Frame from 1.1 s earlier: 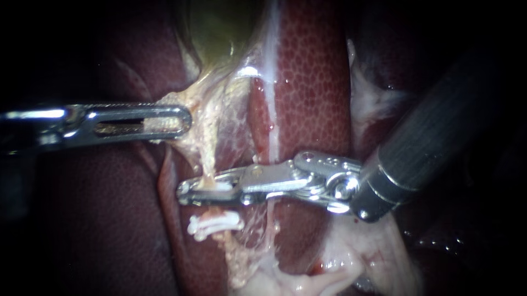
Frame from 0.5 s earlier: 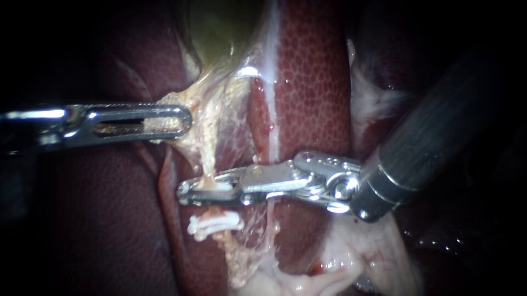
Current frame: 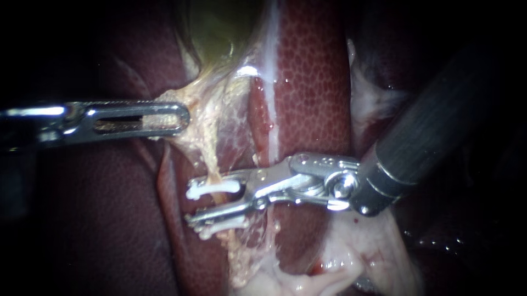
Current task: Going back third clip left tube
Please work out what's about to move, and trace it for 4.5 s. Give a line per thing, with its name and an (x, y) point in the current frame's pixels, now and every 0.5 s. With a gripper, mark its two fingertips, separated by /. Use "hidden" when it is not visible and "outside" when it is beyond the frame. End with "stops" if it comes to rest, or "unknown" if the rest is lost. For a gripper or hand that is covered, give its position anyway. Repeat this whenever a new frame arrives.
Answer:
white surgical clip: (213, 187) (214, 187) (214, 187) (211, 187) (211, 187) (215, 186) (225, 185) (233, 184) (236, 184) (238, 183)
pair of white surgical clips: (221, 224) (221, 223) (221, 222) (220, 223) (219, 222) (222, 222) (229, 221) (235, 221) stops
green gallbladder with pale duct: (215, 83) (215, 82) (214, 82) (214, 81) (214, 81) (216, 82) (220, 82) (224, 83) (226, 84) (229, 86)
left gripper: (189, 118)/(186, 113) (188, 117)/(184, 111) (186, 115)/(182, 110) (185, 115)/(182, 109) (184, 115)/(181, 109) (189, 116)/(186, 110) (201, 117)/(197, 111) (212, 119)/(208, 113) (221, 123)/(217, 118) (231, 127)/(226, 122)
right gripper: (191, 183)/(187, 220) (206, 175)/(202, 212) (220, 167)/(218, 205) (242, 162)/(242, 205) (283, 151)/(288, 201) (309, 142)/(316, 195) (314, 140)/(321, 194) stops

